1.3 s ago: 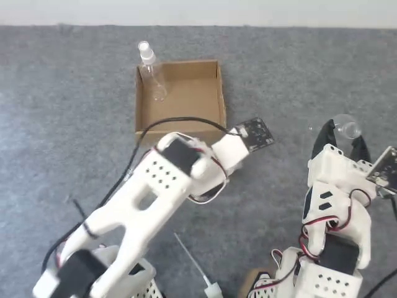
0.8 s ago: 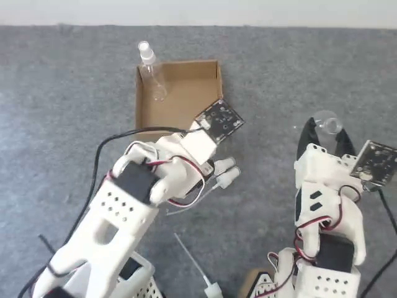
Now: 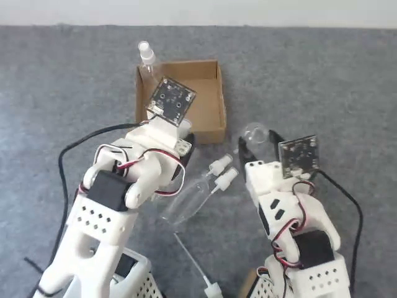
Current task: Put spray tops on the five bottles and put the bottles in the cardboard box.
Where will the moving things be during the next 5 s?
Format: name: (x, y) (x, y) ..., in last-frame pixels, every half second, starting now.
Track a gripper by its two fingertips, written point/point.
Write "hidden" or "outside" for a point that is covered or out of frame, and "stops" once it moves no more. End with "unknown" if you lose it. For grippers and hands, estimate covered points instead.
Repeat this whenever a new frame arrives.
clear plastic bottle: (256, 139) (243, 148) (230, 156) (216, 165) stops
white spray top with tube: (178, 137) (166, 135) (154, 132) (143, 130) (133, 126) (162, 120) (178, 128) (195, 135) (198, 138) (198, 134) (198, 130)
left gripper: (176, 126)/(194, 133) (163, 123)/(182, 128) (150, 119)/(170, 123) (136, 115)/(158, 117) (121, 112)/(146, 110) (142, 102)/(172, 102) (160, 110)/(190, 114) (177, 119)/(208, 125) (185, 120)/(215, 128) (186, 115)/(214, 122) (186, 111)/(213, 117)
right gripper: (241, 137)/(270, 130) (228, 147)/(256, 136) (216, 157)/(242, 143) (203, 168)/(228, 150) (203, 168)/(228, 150) stops

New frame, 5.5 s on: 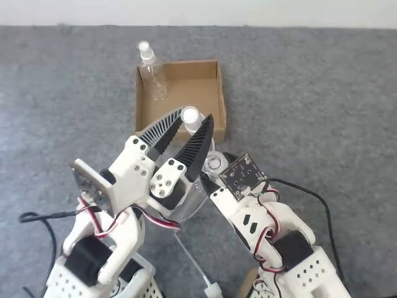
white spray top with tube: (198, 128) (196, 137) (194, 144) (193, 147) (191, 149) (191, 150) (192, 152) (196, 154) (203, 159) (209, 162) (212, 164)
left gripper: (184, 107)/(212, 114) (184, 118)/(209, 127) (184, 128)/(207, 137) (183, 129)/(205, 138) (183, 130)/(204, 140) (184, 132)/(204, 142) (186, 134)/(206, 144) (190, 137)/(210, 147) (199, 142)/(218, 153) (206, 146)/(224, 157) (210, 149)/(227, 161)

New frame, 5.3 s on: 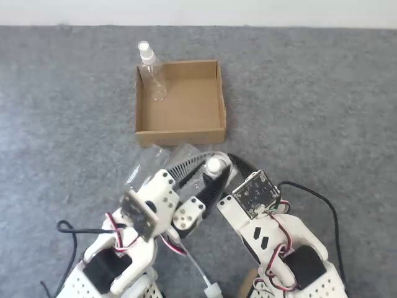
clear plastic bottle: (220, 168) (221, 169) (221, 169) (220, 170) (220, 170) (221, 168) (222, 166) (223, 164) (223, 164) (222, 160) (217, 148)
white spray top with tube: (216, 166) (223, 173) (220, 169) (217, 169) (217, 171) (219, 169) (221, 166) (222, 164) (222, 163) (220, 158) (214, 143)
left gripper: (213, 153)/(230, 165) (223, 160)/(238, 173) (213, 156)/(233, 169) (215, 155)/(234, 170) (211, 160)/(232, 177) (194, 160)/(211, 174) (168, 156)/(178, 163) (141, 150)/(145, 152) (109, 136)/(113, 136) (90, 128)/(94, 128) (91, 128)/(94, 128)
right gripper: (203, 173)/(228, 153) (205, 176)/(230, 156) (205, 175)/(229, 155) (204, 176)/(228, 156) (204, 176)/(229, 155) (205, 173)/(230, 154) (207, 171)/(232, 151) (208, 168)/(234, 150) (208, 168)/(234, 149) (207, 163)/(233, 145) (201, 151)/(227, 131)

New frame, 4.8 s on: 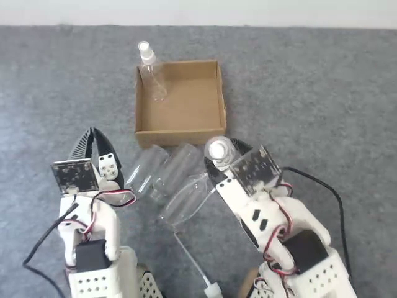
clear plastic bottle: (220, 155) (212, 138) (194, 122) (180, 105) (169, 93) (159, 98) (156, 96) (152, 93) stops
white spray top with tube: (218, 151) (208, 132) (189, 113) (173, 94) (163, 81) (152, 86) (148, 82) (145, 78) (143, 74) stops
left gripper: (91, 128)/(94, 128) (91, 128)/(94, 128) (91, 128)/(94, 128) (90, 128)/(93, 128) (90, 128)/(93, 128) (90, 128)/(93, 128) (84, 129)/(87, 129) (78, 130)/(81, 130) stops
right gripper: (205, 157)/(231, 138) (195, 142)/(221, 121) (180, 124)/(206, 106) (167, 109)/(192, 91) (157, 96)/(181, 80) (149, 101)/(172, 86) (143, 98)/(167, 84) (138, 94)/(163, 82) (136, 89)/(161, 79) stops

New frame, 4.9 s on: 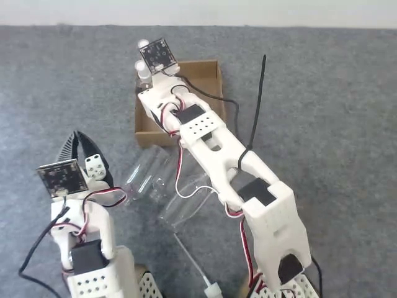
clear plastic bottle: (152, 91) (154, 93) (156, 96) (156, 98) stops
white spray top with tube: (145, 74) (147, 75) (150, 77) hidden hidden hidden hidden hidden hidden (152, 79) (152, 79)
left gripper: (75, 131)/(78, 131) (75, 131)/(78, 131) (75, 131)/(78, 131) (75, 131)/(78, 131) (75, 131)/(78, 131) (75, 131)/(78, 131) (75, 131)/(78, 131) (75, 131)/(78, 131) (75, 131)/(78, 131) (69, 131)/(72, 130) (65, 130)/(68, 129)
right gripper: (136, 89)/(163, 79) (140, 94)/(165, 82) (143, 98)/(168, 86) (144, 101)/(170, 89) (143, 104)/(171, 90) (143, 106)/(172, 91) (144, 107)/(174, 92) (146, 108)/(177, 92) (157, 109)/(186, 92) (171, 114)/(199, 99) (175, 136)/(205, 126)

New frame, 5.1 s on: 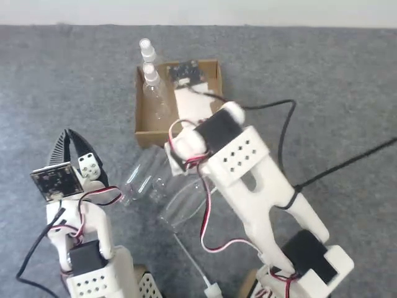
clear plastic bottle: (185, 201) (185, 201) (185, 201) (185, 201) (174, 211) (182, 221) (197, 224) (221, 212) (242, 196) hidden hidden
clear plastic bottle: (144, 173) (144, 173) (144, 173) (141, 172) (135, 169) stops
clear plastic bottle: (176, 171) (176, 171) (176, 171) (169, 171) (166, 169) stops
white spray top with tube: (208, 175) hidden hidden (208, 175) (205, 176) (201, 176) (196, 177) hidden hidden hidden hidden
white spray top with tube: (213, 189) (213, 189) (213, 189) (213, 189) (212, 191) (213, 192) (214, 192) (215, 192) (217, 192) (220, 194) (223, 196)
right gripper: (175, 140)/(206, 132) (169, 172)/(201, 169) (168, 175)/(200, 173) (165, 181)/(196, 178) (164, 188)/(194, 188) (172, 199)/(196, 195) (182, 203)/(204, 195) (202, 190)/(223, 179) (225, 175)/(246, 163) (240, 181)/(259, 167) (256, 187)/(272, 171)

